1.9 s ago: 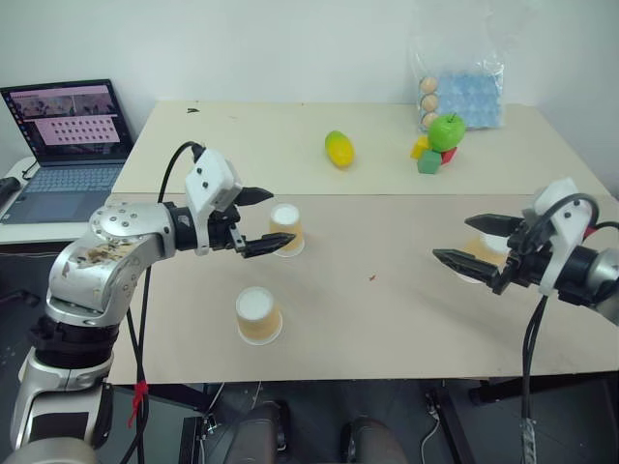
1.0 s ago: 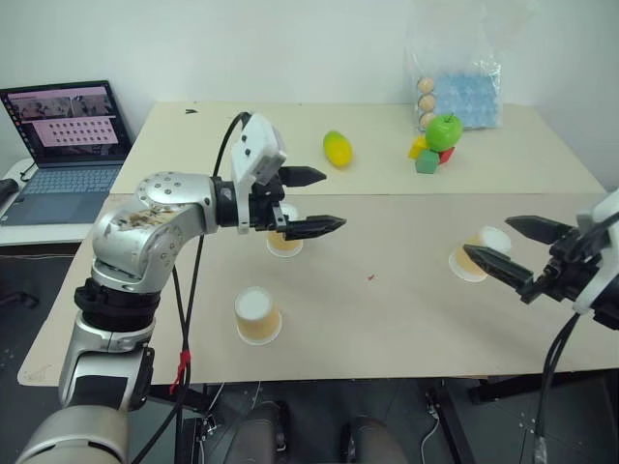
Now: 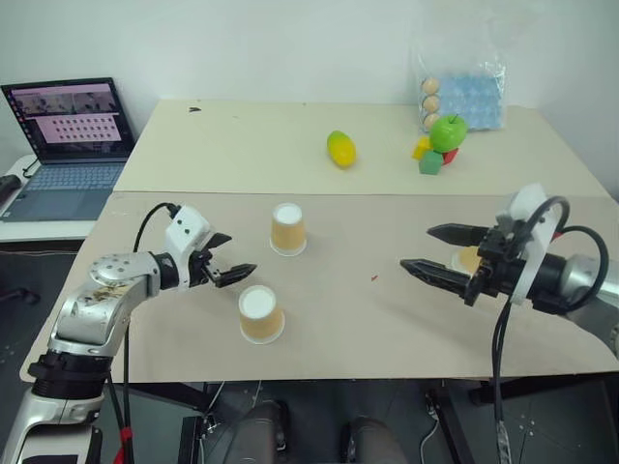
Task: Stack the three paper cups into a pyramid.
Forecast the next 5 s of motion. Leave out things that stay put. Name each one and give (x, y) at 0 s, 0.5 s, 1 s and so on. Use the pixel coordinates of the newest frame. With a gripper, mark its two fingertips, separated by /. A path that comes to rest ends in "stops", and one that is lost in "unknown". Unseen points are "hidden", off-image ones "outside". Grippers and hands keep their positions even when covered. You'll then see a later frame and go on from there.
tan paper cup: (286, 230) (286, 230) (288, 230) (298, 217) (316, 204) (357, 248) (355, 259) stops
left gripper: (257, 266)/(232, 238) (280, 241)/(254, 213) (299, 237)/(274, 209) (310, 221)/(287, 196) (325, 203)/(305, 181) (365, 252)/(355, 223) (365, 269)/(355, 231) (380, 244)/(368, 206) (332, 227)/(317, 185) (293, 277)/(277, 234) (281, 305)/(264, 261)
right gripper: (399, 262)/(427, 231) (399, 258)/(428, 228) (400, 259)/(431, 229) (401, 259)/(432, 230) (401, 260)/(432, 230) (399, 259)/(433, 230) (403, 256)/(440, 228) (402, 254)/(438, 225) (396, 253)/(428, 225) (379, 252)/(404, 222) (386, 276)/(399, 241)

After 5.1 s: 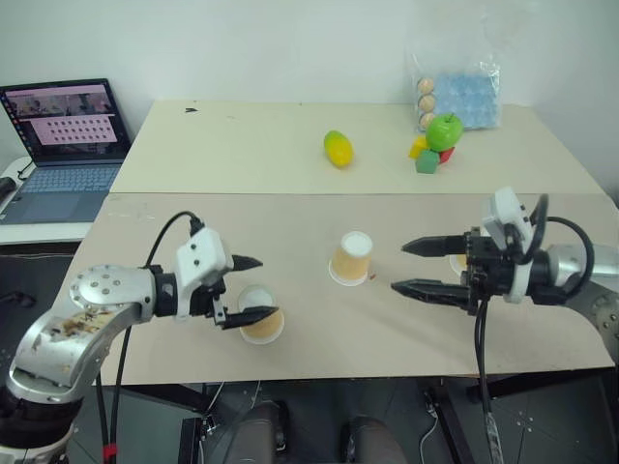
tan paper cup: (259, 315) (263, 309) (272, 280) (299, 260) (316, 257) stops
left gripper: (280, 308)/(263, 264) (271, 318)/(259, 274) (280, 287)/(266, 253) (308, 262)/(292, 233) (324, 260)/(310, 230) (322, 269)/(309, 230) (315, 251)/(303, 215) (304, 205)/(281, 174) (321, 187)/(295, 152) (341, 218)/(324, 174) (337, 217)/(320, 174)
right gripper: (391, 285)/(400, 248) (389, 292)/(398, 254) (389, 289)/(402, 252) (388, 287)/(406, 252) (392, 286)/(414, 253) (395, 282)/(419, 249) (395, 281)/(419, 248) (431, 266)/(460, 237) (472, 253)/(507, 229) (496, 256)/(535, 243) (491, 252)/(529, 245)

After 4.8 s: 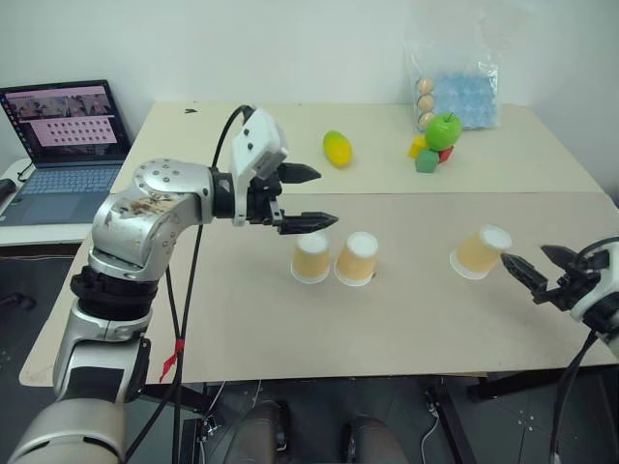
tan paper cup: (482, 254) (474, 249) (471, 246) (472, 221) (425, 200) (358, 200) (337, 210) (336, 215) (336, 221) stops
left gripper: (339, 218)/(322, 175) (334, 214)/(317, 172) (332, 213)/(313, 170) (329, 218)/(310, 175) (319, 233)/(301, 190) (310, 245)/(291, 204) (309, 248)/(289, 207) (307, 248)/(288, 208) (307, 248)/(287, 208) (303, 247)/(283, 208) (294, 246)/(273, 210)
right gripper: (500, 254)/(540, 247) (477, 248)/(513, 241) (463, 239)/(496, 230) (459, 212)/(492, 195) (411, 198)/(438, 166) (345, 201)/(364, 160) (325, 206)/(343, 172) (324, 210)/(343, 180) (323, 212)/(339, 182) (351, 217)/(367, 188) (418, 231)/(439, 205)

